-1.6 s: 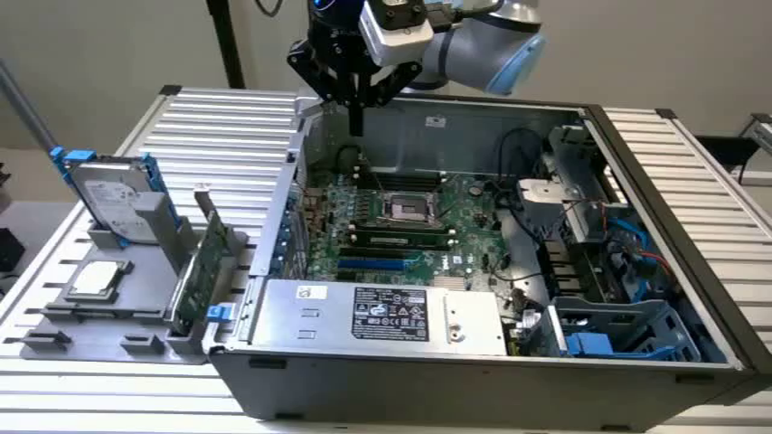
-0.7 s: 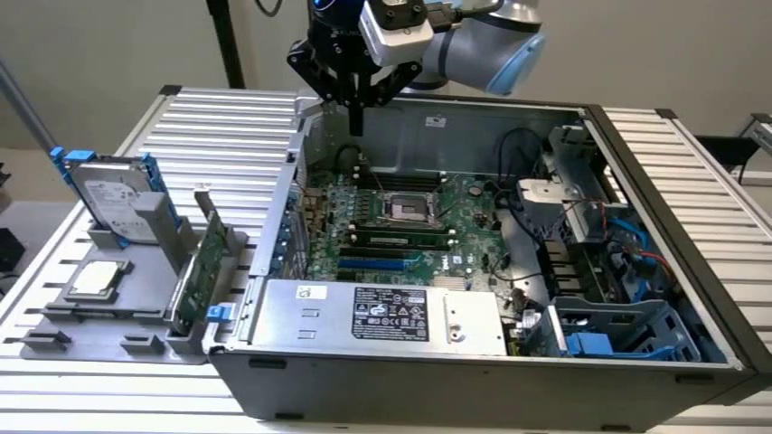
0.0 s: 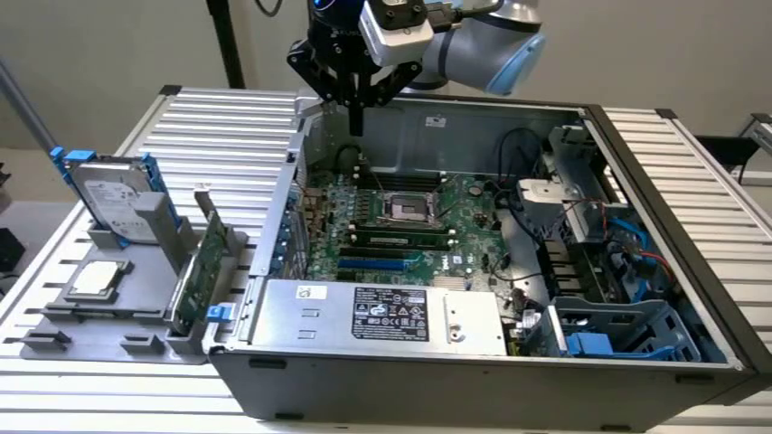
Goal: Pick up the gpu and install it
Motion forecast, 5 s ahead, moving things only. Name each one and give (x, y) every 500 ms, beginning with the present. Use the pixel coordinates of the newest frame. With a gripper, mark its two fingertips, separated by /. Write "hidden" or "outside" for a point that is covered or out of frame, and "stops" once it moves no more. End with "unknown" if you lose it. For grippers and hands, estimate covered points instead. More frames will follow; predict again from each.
gripper: (358, 133)/(357, 132) (357, 133)/(357, 133) (346, 141)/(345, 141) (327, 147)/(326, 147) (305, 151)/(304, 151) (283, 155)/(282, 155) (261, 160)/(261, 160) (240, 164)/(240, 164) (219, 169)/(219, 169) (198, 174)/(198, 174) (178, 178)/(177, 178)

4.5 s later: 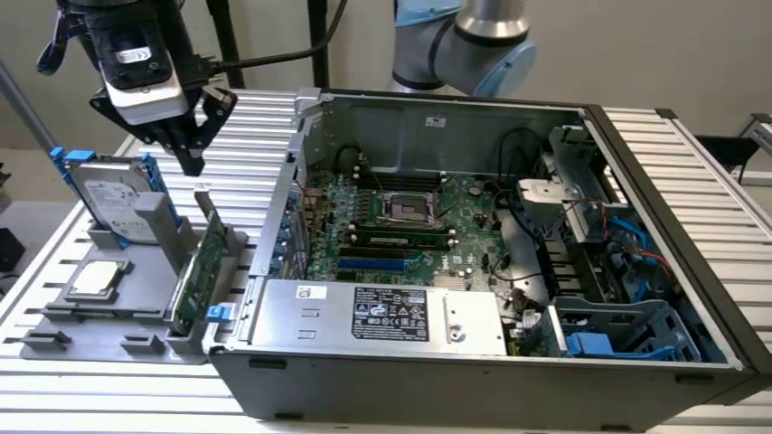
gripper: (198, 174)/(198, 174) (178, 178)/(177, 178) (169, 188)/(168, 187) (164, 194)/(163, 194) (164, 194)/(163, 194) (164, 194)/(163, 194) (169, 195)/(158, 194) (180, 195)/(146, 194) (185, 198)/(142, 196) (187, 205)/(145, 203) (189, 212)/(148, 210)

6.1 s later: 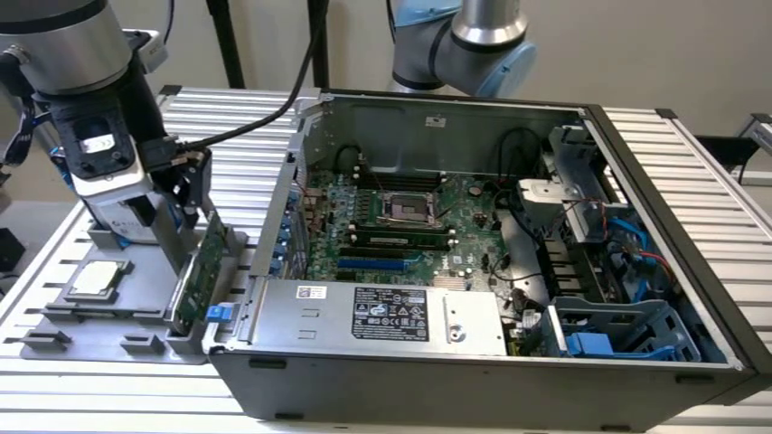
gripper: (193, 227)/(153, 224) (195, 234)/(155, 232) (196, 242)/(156, 240) (198, 249)/(158, 247) (200, 255)/(161, 253) (202, 260)/(164, 258) (205, 265)/(167, 263) (207, 270)/(170, 268) (208, 272)/(172, 270) stops

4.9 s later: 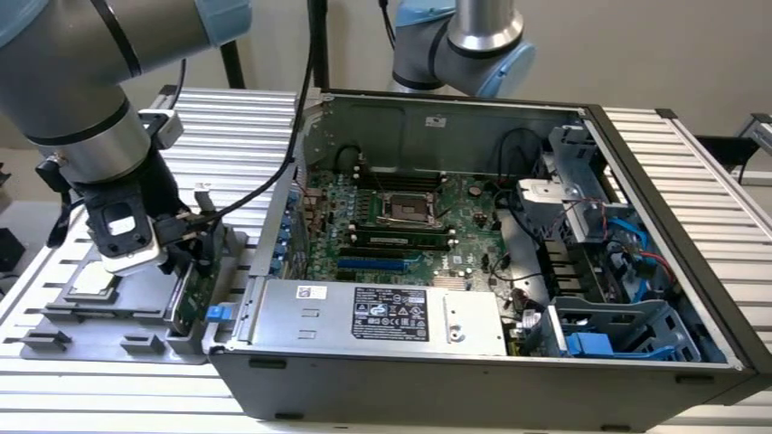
gripper: (208, 275)/(173, 273) (209, 275)/(175, 273) (207, 275)/(179, 273) (205, 275)/(182, 273) stops

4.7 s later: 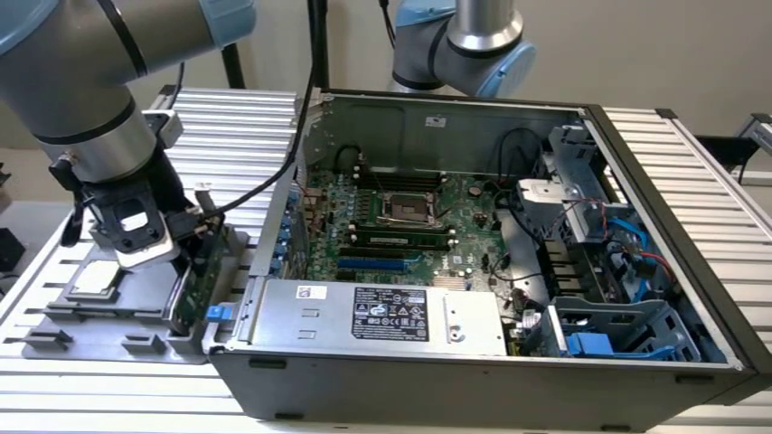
green graphics card: (199, 270) (197, 267) (194, 262) (191, 256) (187, 245) (183, 235) (179, 225) (176, 214) (175, 199) (178, 184) (193, 172)
gripper: (203, 274)/(189, 274) (201, 272)/(188, 272) (200, 268)/(186, 268) (197, 262)/(183, 262) (192, 251)/(178, 251) (188, 238)/(173, 238) (185, 224)/(169, 224) (183, 209)/(167, 209) (183, 193)/(166, 193) (185, 175)/(168, 176) (196, 157)/(177, 157)

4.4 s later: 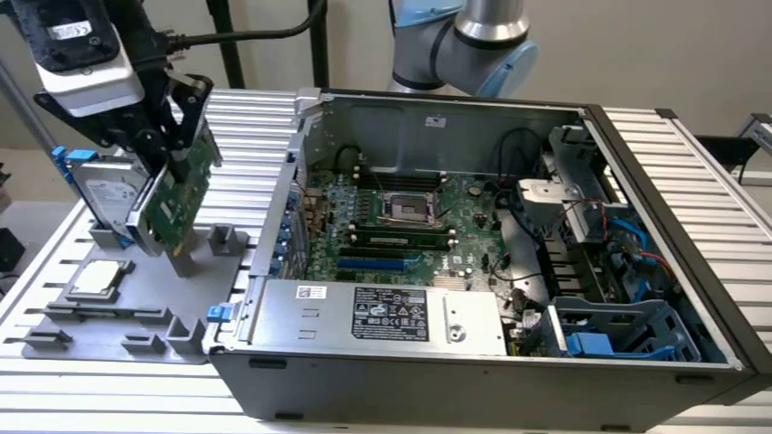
green graphics card: (175, 187) (190, 174) (206, 162) (221, 149) (236, 136) (259, 132) (285, 134) (312, 135) (339, 136) (367, 140) (392, 144)
gripper: (184, 179)/(167, 179) (193, 161)/(175, 161) (207, 141)/(188, 141) (224, 121)/(204, 121) (247, 110)/(226, 110) (274, 110)/(253, 110) (301, 111)/(281, 111) (329, 114)/(309, 114) (356, 119)/(337, 119) (380, 123)/(361, 123) (402, 127)/(384, 127)

